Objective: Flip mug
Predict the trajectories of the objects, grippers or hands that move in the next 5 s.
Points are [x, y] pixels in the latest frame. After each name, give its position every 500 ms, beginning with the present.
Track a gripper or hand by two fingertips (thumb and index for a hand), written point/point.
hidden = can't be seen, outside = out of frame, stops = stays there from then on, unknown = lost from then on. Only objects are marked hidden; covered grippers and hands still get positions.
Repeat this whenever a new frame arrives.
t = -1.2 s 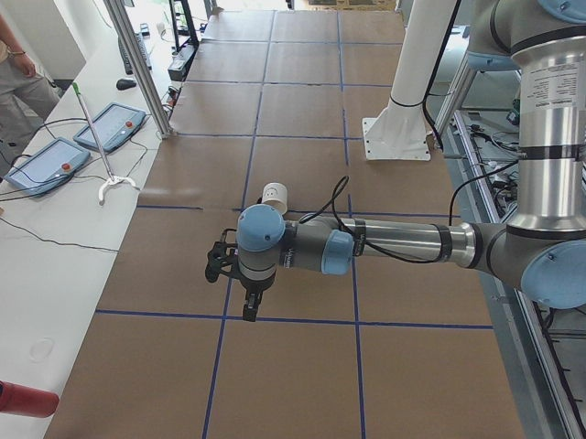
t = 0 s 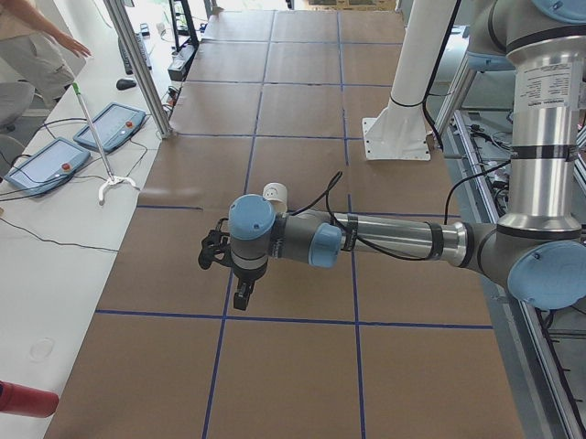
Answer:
white mug with black handle: [274, 198] [274, 198] [274, 198] [274, 198] [274, 198] [274, 198] [273, 197] [272, 193] [262, 166] [264, 146] [271, 129]
robot gripper: [239, 309]/[244, 303] [247, 281]/[252, 274] [265, 255]/[268, 247] [285, 231]/[287, 223] [280, 221]/[285, 215] [274, 211]/[284, 206] [270, 203]/[282, 199] [267, 196]/[279, 193] [258, 168]/[269, 164] [260, 146]/[268, 141] [268, 126]/[271, 120]
human hand on the right: outside outside outside [90, 39]/[105, 44] [88, 31]/[100, 37] [86, 24]/[94, 30] [82, 21]/[88, 28] [77, 28]/[80, 34] [73, 40]/[75, 46] [73, 37]/[76, 43] [76, 27]/[79, 33]

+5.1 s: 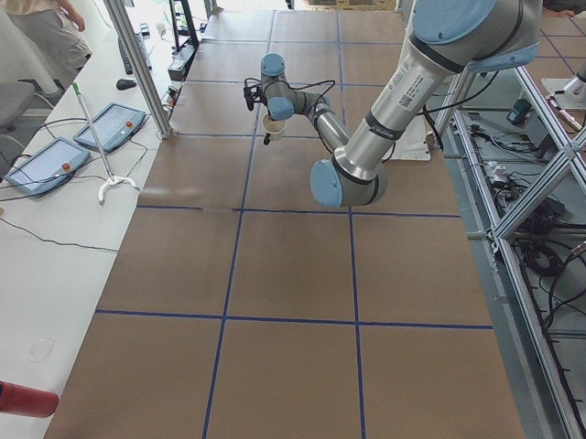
white mug with black handle: [273, 125] [277, 127] [281, 128] stops
robot gripper: [269, 122]/[272, 116] [271, 121]/[273, 116] [273, 121]/[274, 116] [274, 124]/[275, 120] [263, 193]/[265, 187] [251, 261]/[255, 255] [241, 323]/[246, 317] [243, 326]/[248, 319] [244, 328]/[250, 321] stops
human hand on the left: outside outside outside [10, 73]/[11, 80] [23, 70]/[24, 77] [36, 66]/[37, 74] [49, 64]/[49, 72] [58, 68]/[56, 78] [67, 73]/[63, 85] [75, 78]/[70, 91] [79, 83]/[75, 97]
human hand on the right: [76, 25]/[80, 31] [72, 25]/[76, 32] [68, 26]/[72, 33] [64, 27]/[69, 34] [65, 27]/[71, 33] [66, 27]/[73, 32] [68, 27]/[76, 32] [75, 32]/[83, 38] [83, 38]/[89, 44] [90, 43]/[97, 50] [93, 48]/[106, 52]

